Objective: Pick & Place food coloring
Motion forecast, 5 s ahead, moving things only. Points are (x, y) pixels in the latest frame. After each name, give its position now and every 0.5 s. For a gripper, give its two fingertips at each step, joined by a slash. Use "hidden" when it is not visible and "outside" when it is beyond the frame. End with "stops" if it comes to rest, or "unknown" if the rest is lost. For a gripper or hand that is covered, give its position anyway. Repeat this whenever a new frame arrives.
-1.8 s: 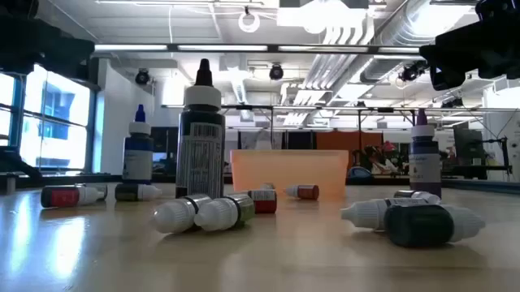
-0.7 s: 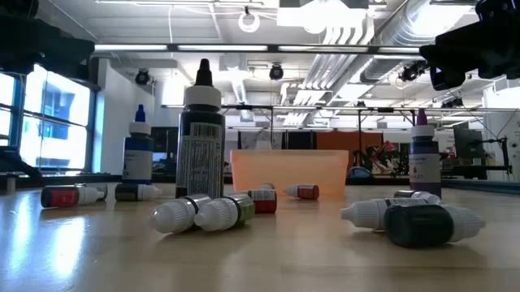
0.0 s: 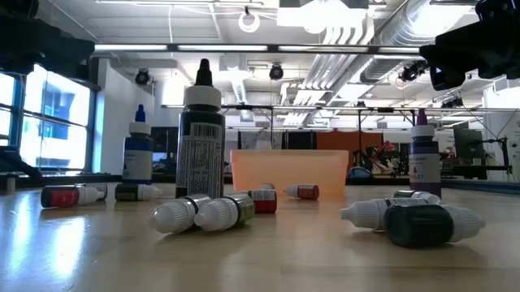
large violet food coloring bottle: (424, 161) (424, 161) (424, 161) (424, 161) (424, 161) (424, 161) (424, 161) (424, 161) (422, 161) (402, 118) (352, 75)
robot's left gripper: (89, 51)/(55, 39) (89, 51)/(55, 39) (89, 51)/(55, 39) (89, 51)/(55, 39) (89, 51)/(55, 39) (89, 51)/(55, 39) (89, 51)/(55, 39) (89, 51)/(55, 39) (90, 51)/(56, 40) (92, 52)/(59, 41) (108, 17)/outside
robot's right gripper: (435, 43)/(421, 51) (435, 43)/(421, 51) (435, 43)/(421, 51) (435, 43)/(421, 51) (435, 43)/(421, 51) (435, 43)/(421, 51) (420, 46)/(410, 53) (418, 92)/(409, 98) (413, 125)/(406, 128) (397, 88)/(395, 90) (351, 40)/(351, 42)

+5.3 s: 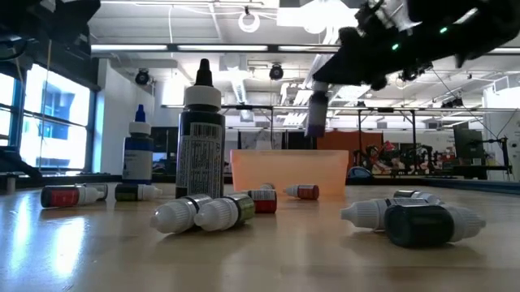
large violet food coloring bottle: (318, 107) (316, 161) (317, 162) (318, 162) stops
large blue food coloring bottle: (138, 155) (138, 155) (138, 155) (138, 155) (138, 155) (138, 155) (138, 155) (141, 155) (194, 153) (248, 151) (301, 149)
robot's left gripper: outside outside (108, 21)/(85, 2) (118, 24)/(104, 3) (133, 59)/(123, 44) (153, 78)/(149, 67) (155, 117)/(152, 109) (154, 120)/(153, 118) (215, 44)/(215, 41) (286, 105)/(288, 105) (304, 121)/(307, 120)
robot's right gripper: (312, 83)/(314, 84) (308, 135)/(311, 135) (303, 131)/(308, 130) (301, 46)/(304, 52) (316, 30)/(316, 39) (317, 29)/(317, 39) (318, 36)/(317, 44) (318, 37)/(318, 46) (335, 24)/(334, 34) (367, 55)/(368, 62) (368, 58)/(368, 66)

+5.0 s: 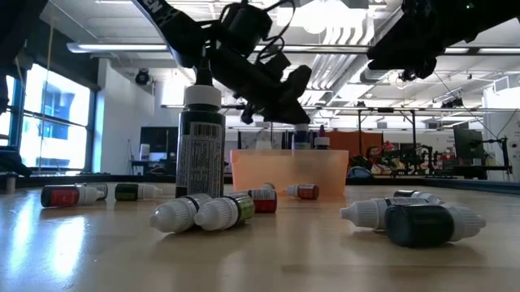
large blue food coloring bottle: (301, 149) (300, 156) (299, 162) stops
robot's left gripper: (304, 121)/(307, 120) (297, 127)/(305, 126) (292, 61)/(297, 53) outside outside outside outside stops
robot's right gripper: (368, 58)/(368, 66) (368, 58)/(368, 66) (377, 48)/(370, 60) outside outside outside outside outside outside outside outside

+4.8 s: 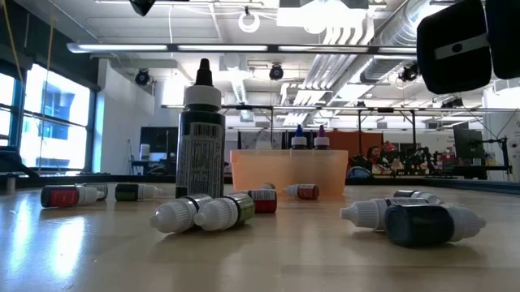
large red food coloring bottle: hidden hidden hidden (284, 65) (283, 105) (282, 144) (281, 161) stops
small black dropper bottle: (433, 225) (428, 225) (422, 226) (417, 226) (413, 226) stops
small dark green dropper bottle: (387, 214) (368, 214) (349, 214) (335, 214) (340, 215) (344, 216) stops
robot's left gripper: outside outside outside outside outside outside outside outside (224, 35)/(219, 17) (236, 86)/(229, 71) (233, 94)/(225, 79)
robot's right gripper: outside outside outside (273, 44)/(274, 45) (268, 101)/(270, 102) (276, 125)/(278, 126) (275, 122)/(279, 122) (277, 47)/(280, 49) (341, 6)/(337, 14) outside/(338, 6) outside/(338, 4)

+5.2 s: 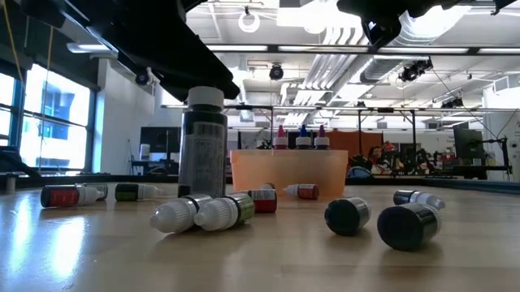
large black food coloring bottle: (203, 147) (223, 135) (262, 96) (262, 135) (261, 148) (259, 160) stops
small navy dropper bottle: (418, 200) (418, 200) (418, 200) (418, 200) (418, 200) (418, 200) (418, 200) (418, 200) (418, 200) (421, 200) (430, 200)
small red dropper bottle: (250, 201) (261, 202) (303, 205) (316, 211) (314, 211) (312, 211) stops
robot's left gripper: (237, 94)/(232, 83) (245, 97)/(245, 94) (279, 52)/(281, 50) (271, 109)/(273, 108) (270, 135)/(272, 134) (267, 137)/(272, 137) (260, 133)/(268, 134) (236, 90)/(242, 88) (164, 48)/(169, 44) (164, 73)/(169, 68) (170, 69)/(173, 63)
robot's right gripper: outside/(338, 4) outside/(338, 4) outside/(337, 3) outside/(338, 6) outside/(338, 6) (338, 25)/(335, 29) (339, 24)/(336, 29) (338, 46)/(331, 52) (314, 97)/(312, 104) (400, 151)/(404, 162) (406, 211)/(411, 217)

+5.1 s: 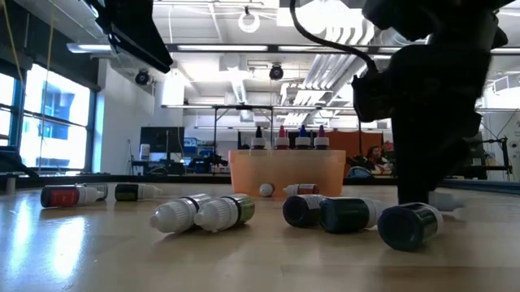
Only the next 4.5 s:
small navy dropper bottle: (431, 200) (424, 198) (301, 91) hidden hidden hidden hidden hidden hidden hidden
robot's left gripper: (170, 69)/(173, 63) (170, 69)/(173, 63) (174, 65)/(177, 59) (176, 67)/(180, 62) (163, 96)/(167, 91) (131, 144)/(136, 144) (117, 150)/(122, 149) (118, 150)/(122, 149) (169, 133)/(178, 123) (233, 80)/(244, 56)
robot's right gripper: (413, 215)/(414, 219) (395, 204)/(394, 206) (292, 88)/(293, 90) (304, 151)/(305, 151) (305, 154)/(305, 153) (295, 145)/(296, 145) (304, 152)/(305, 151) (300, 148)/(301, 147) stops

